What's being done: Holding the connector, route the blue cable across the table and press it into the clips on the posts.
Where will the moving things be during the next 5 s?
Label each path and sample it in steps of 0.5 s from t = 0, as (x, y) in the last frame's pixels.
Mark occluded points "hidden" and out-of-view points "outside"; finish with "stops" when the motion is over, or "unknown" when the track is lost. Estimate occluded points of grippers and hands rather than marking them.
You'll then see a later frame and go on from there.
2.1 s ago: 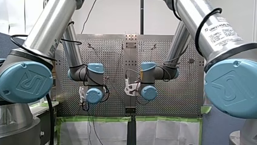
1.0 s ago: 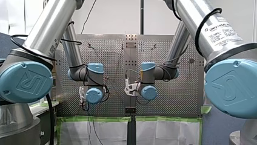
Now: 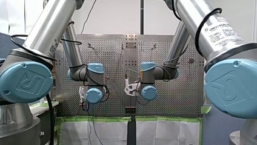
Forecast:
thin blue cable with connector: (94, 114) (94, 114) (94, 114) (94, 114) (94, 114) (94, 114) (94, 114) (93, 114) (93, 113) (93, 111) (92, 107)
robot's left gripper: (105, 88) (105, 88) (105, 88) (105, 88) (105, 88) (105, 87) (105, 87) (104, 89) (103, 90) (102, 84) (100, 73)
robot's right gripper: (137, 86) (137, 86) (137, 86) (137, 86) (137, 86) (137, 86) (137, 86) (138, 92) (140, 97) (139, 88) (133, 71)

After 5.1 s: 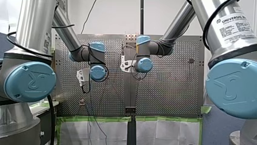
thin blue cable with connector: (92, 107) (90, 104) (89, 101) (87, 100) (86, 100) (86, 100) (85, 100) (84, 99) stops
robot's left gripper: (99, 71) (94, 63) (90, 53) (87, 51) (83, 48) (83, 44) (82, 44) (79, 45) (80, 46) (82, 48) (81, 48)
robot's right gripper: (132, 68) (127, 56) (121, 57) (116, 51) (114, 53) (112, 53) (110, 49) (109, 46) (109, 41) (111, 43) (113, 43)

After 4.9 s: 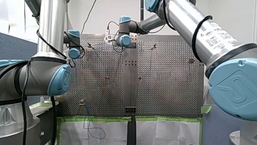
thin blue cable with connector: (83, 99) (84, 99) (86, 99) (87, 99) stops
robot's left gripper: (81, 48) (81, 50) (81, 50) (82, 52) (85, 45) (92, 45) (95, 44) (98, 47) (98, 50) (98, 50) (96, 55)
robot's right gripper: (113, 43) (112, 44) (112, 47) (112, 52) (112, 53) (114, 53) (115, 53) (115, 53) (115, 54) (115, 55) (116, 60)

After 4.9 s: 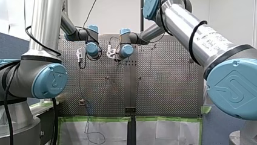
thin blue cable with connector: (88, 100) (92, 99) (96, 97) (97, 97) (98, 96) (98, 96) (98, 95) stops
robot's left gripper: (97, 55) (96, 60) (94, 72) (97, 78) (100, 82) (100, 82) (100, 77) stops
robot's right gripper: (116, 59) (117, 63) (117, 70) (119, 76) (120, 78) (120, 78) (120, 76) (120, 76) (121, 76) (122, 76) (124, 74)

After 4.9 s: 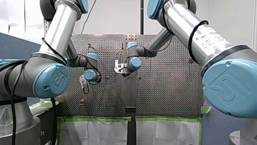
thin blue cable with connector: (99, 94) (99, 93) (100, 93) (100, 94) (101, 94) (102, 94) (102, 94) (102, 94) (102, 94) (102, 93) (103, 89)
robot's left gripper: (99, 78) (98, 77) (97, 80) (99, 81) (101, 77) (108, 76) (117, 76) (117, 77) (116, 78) (115, 77) (115, 67)
robot's right gripper: (124, 74) (125, 73) (126, 74) (127, 76) (127, 76) (129, 76) (130, 76) (130, 76) (130, 76) (130, 75) (131, 64)

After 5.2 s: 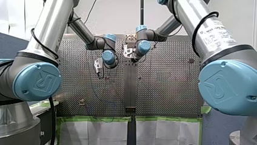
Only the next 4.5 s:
thin blue cable with connector: (104, 87) (105, 79) (105, 74) (105, 74) stops
robot's left gripper: (114, 64) (113, 53) (113, 42) (115, 48) (115, 47) (116, 50) (115, 49) (115, 51) (116, 49) (119, 39)
robot's right gripper: (132, 60) (135, 49) (136, 36) (136, 42) (137, 46) (141, 46) (144, 47) stops

